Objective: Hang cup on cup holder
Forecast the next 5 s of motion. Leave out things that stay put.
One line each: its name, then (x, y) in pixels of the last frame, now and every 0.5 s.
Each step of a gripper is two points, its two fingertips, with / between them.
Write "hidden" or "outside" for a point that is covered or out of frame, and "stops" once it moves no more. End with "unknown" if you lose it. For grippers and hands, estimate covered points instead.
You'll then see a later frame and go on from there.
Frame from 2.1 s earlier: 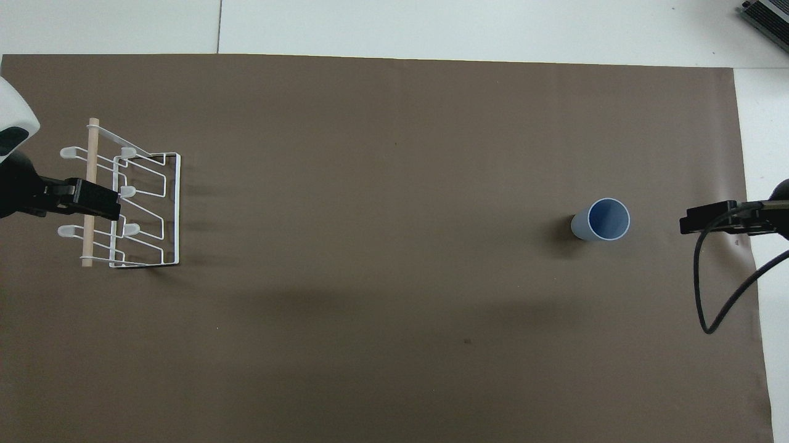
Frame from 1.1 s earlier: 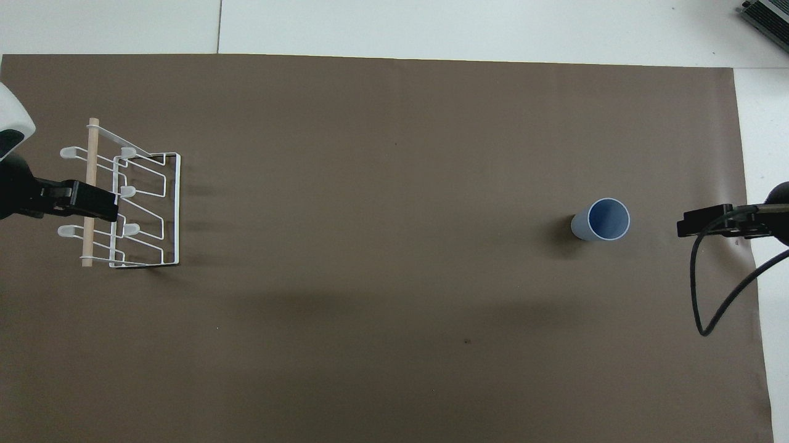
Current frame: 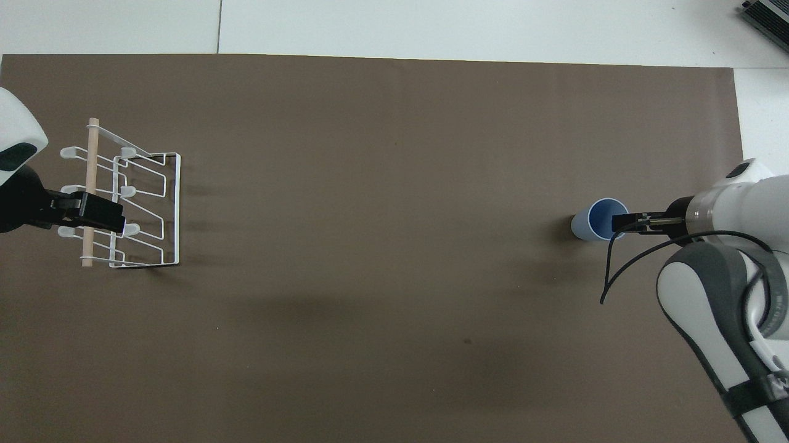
blue plastic cup: (602, 220) (602, 220) (602, 220) (600, 223) (601, 224) (602, 225) (601, 210) (571, 191) (492, 176) (417, 179) (338, 192)
robot's left gripper: (116, 223)/(47, 220) (115, 224)/(46, 221) (116, 226)/(47, 223) (115, 226)/(46, 223) (115, 230)/(47, 229) (114, 232)/(45, 232) (114, 233)/(46, 232) (114, 233)/(46, 232) (115, 231)/(47, 231) (152, 221)/(93, 246) (199, 169)/(177, 232)
robot's right gripper: (662, 226)/(614, 225) (647, 222)/(601, 221) (639, 232)/(594, 230) (637, 235)/(593, 234) (623, 230)/(606, 230) (617, 229)/(615, 228) (621, 211)/(618, 211) (593, 192)/(591, 192) (510, 186)/(508, 185) (430, 192)/(428, 191) (356, 200)/(355, 199)

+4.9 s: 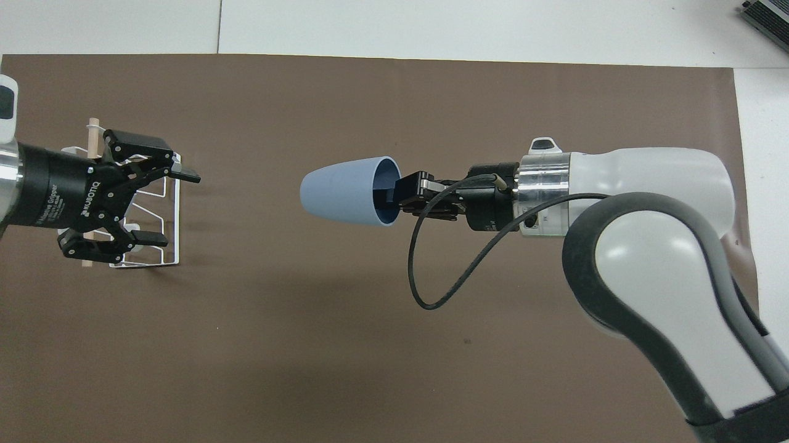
blue plastic cup: (353, 192) (278, 192) (246, 208) (243, 213) (243, 213) (244, 213) (240, 215) (213, 215) (158, 204) (107, 173) (92, 132)
robot's left gripper: (192, 179)/(161, 236) (207, 159)/(204, 232) (197, 149)/(200, 226) (209, 154)/(208, 231) (233, 169)/(227, 234) (236, 173)/(230, 228) (235, 174)/(228, 229) (216, 176)/(204, 227) (153, 165)/(131, 209) (96, 133)/(55, 166) (93, 93)/(42, 111)
robot's right gripper: (374, 201)/(373, 200) (298, 203)/(296, 202) (271, 219)/(269, 218) (267, 223)/(265, 221) (268, 223)/(266, 222) (268, 222)/(266, 221) (285, 226)/(264, 206) (303, 231)/(265, 206) (377, 172)/(336, 171) (471, 148)/(428, 167) (560, 178)/(517, 201)

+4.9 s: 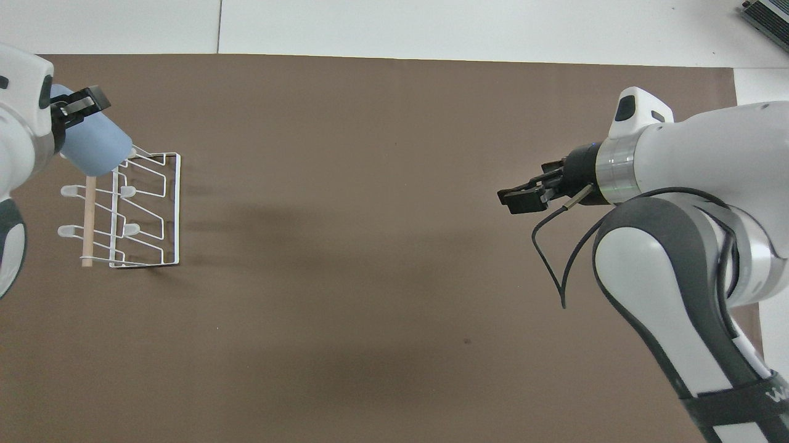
blue plastic cup: (89, 134) (105, 125) (107, 128) (120, 136) (127, 146) (141, 159) (144, 166) stops
robot's left gripper: (87, 99)/(36, 119) (98, 85)/(48, 99) (101, 92)/(56, 106) (118, 101)/(74, 114) (123, 112)/(81, 124) (126, 117)/(73, 132) (125, 119)/(69, 134) (154, 125)/(99, 146) (127, 142)/(67, 165) (104, 185)/(33, 196) (89, 205)/(16, 201)
robot's right gripper: (541, 171)/(500, 196) (627, 203)/(573, 215) (684, 207)/(621, 207) (680, 205)/(618, 199) (681, 203)/(619, 197) (695, 196)/(634, 187) stops

